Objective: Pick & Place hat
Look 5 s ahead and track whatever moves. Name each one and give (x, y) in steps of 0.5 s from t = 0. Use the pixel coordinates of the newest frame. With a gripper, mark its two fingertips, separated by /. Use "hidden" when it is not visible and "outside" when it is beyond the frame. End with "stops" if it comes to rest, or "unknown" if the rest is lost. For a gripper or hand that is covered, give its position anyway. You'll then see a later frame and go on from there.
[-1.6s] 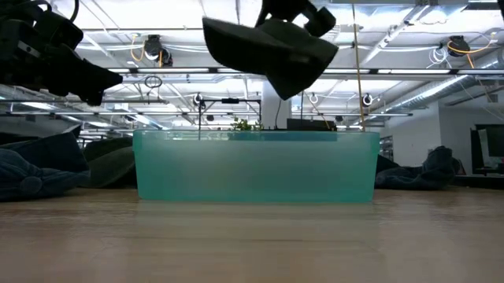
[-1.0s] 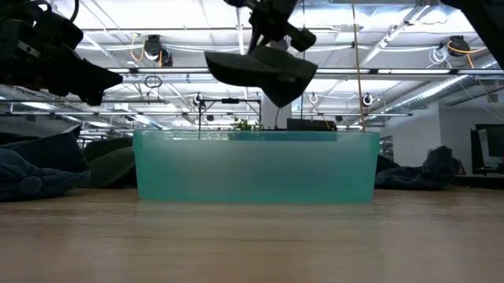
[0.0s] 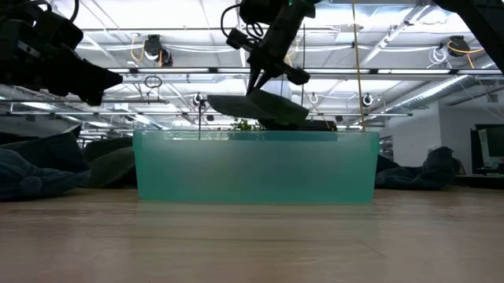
robot's right gripper: (247, 99)/(247, 99) (249, 125)/(249, 125) (252, 151)/(252, 151) (237, 148)/(243, 152) (231, 141)/(247, 150) (237, 122)/(253, 131) (242, 60)/(254, 74) (247, 15)/(261, 42) outside/(266, 18) outside/(299, 32) (308, 31)/(322, 52)

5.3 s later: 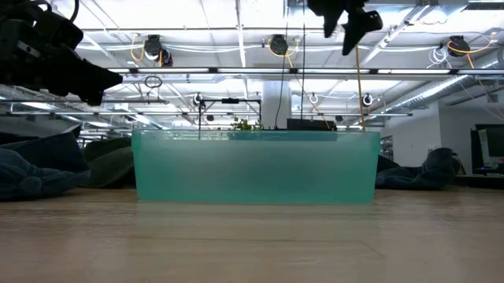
navy blue cap: (413, 170) (413, 170) (413, 170) (413, 170) (413, 170) (413, 170) (412, 170) (411, 169) (411, 153) (411, 138) (406, 108)
robot's right gripper: (322, 49)/(337, 62) (345, 67)/(357, 76) (352, 103)/(363, 108) (350, 134)/(361, 137) (360, 157)/(369, 158) (365, 174)/(372, 173) (372, 181)/(375, 180) (375, 187)/(375, 187) (386, 154)/(386, 154) (391, 109)/(391, 109) (391, 69)/(391, 69)

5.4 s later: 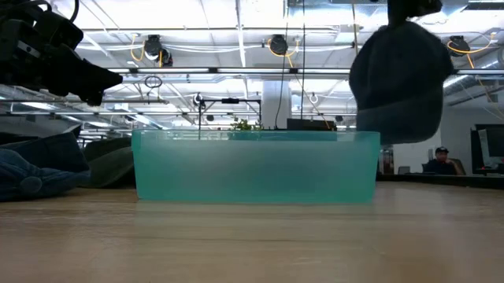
navy blue cap: (400, 83) (394, 45) (385, 43) (349, 48) (304, 57) (257, 68) (226, 77) (229, 89) (266, 129) (284, 158) (279, 166)
robot's right gripper: (380, 40)/(380, 40) (373, 6)/(373, 6) outside outside outside (237, 4)/(237, 4) (232, 12)/(232, 12) (230, 26)/(230, 26) (247, 84)/(247, 84) (274, 137)/(274, 137) (271, 148)/(272, 148)

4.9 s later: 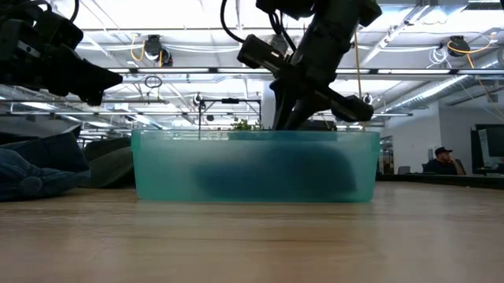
navy blue cap: (280, 167) (276, 165) (278, 160) (272, 151) (269, 156) (271, 160) stops
robot's left gripper: (124, 81)/(122, 80) (124, 81)/(122, 80) (124, 81)/(122, 80) (124, 81)/(122, 80) (124, 81)/(122, 80) (124, 81)/(122, 80) (124, 81)/(122, 80) (124, 81)/(122, 80) (125, 65)/(123, 62) (122, 23)/(120, 19) (117, 7)/(114, 2)
robot's right gripper: (274, 149)/(274, 149) (269, 146)/(287, 155) (258, 140)/(296, 160) (247, 95)/(279, 119) (273, 80)/(302, 108) (316, 55)/(323, 87) (323, 42)/(307, 73) (316, 38)/(289, 64) (302, 30)/(280, 59) (300, 30)/(277, 58) (298, 28)/(271, 54)

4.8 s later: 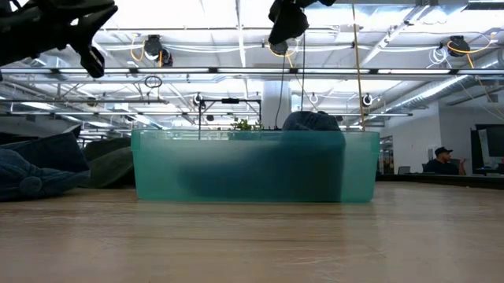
robot's left gripper: (118, 9)/(115, 4) outside outside (118, 1)/outside (94, 27)/(87, 3) (63, 60)/(51, 44) (51, 90)/(30, 77) (36, 122)/(9, 109) (12, 155)/outside (20, 163)/outside (9, 171)/outside
robot's right gripper: (297, 28)/(273, 55) (299, 30)/(270, 52) (295, 34)/(268, 56) (303, 33)/(274, 54) (303, 18)/(275, 41) stops

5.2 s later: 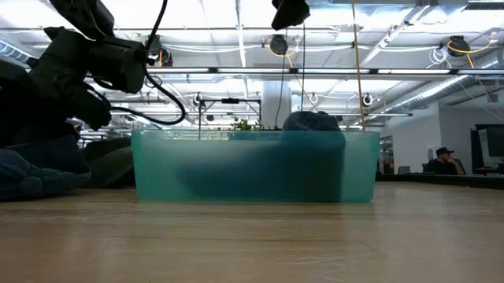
blue denim cap: (38, 167) (36, 164) (65, 108) (98, 58) (141, 34) (157, 30) (169, 17) (183, 7) (202, 4) (206, 3) (206, 2)
robot's left gripper: (3, 169)/outside outside (40, 92)/(40, 91) (87, 41)/(86, 41) (128, 20)/(128, 19) (138, 9)/(138, 10) outside outside outside outside outside
robot's right gripper: (302, 16)/(274, 40) (295, 11)/(269, 35) outside/(257, 4) outside outside outside outside outside outside outside outside

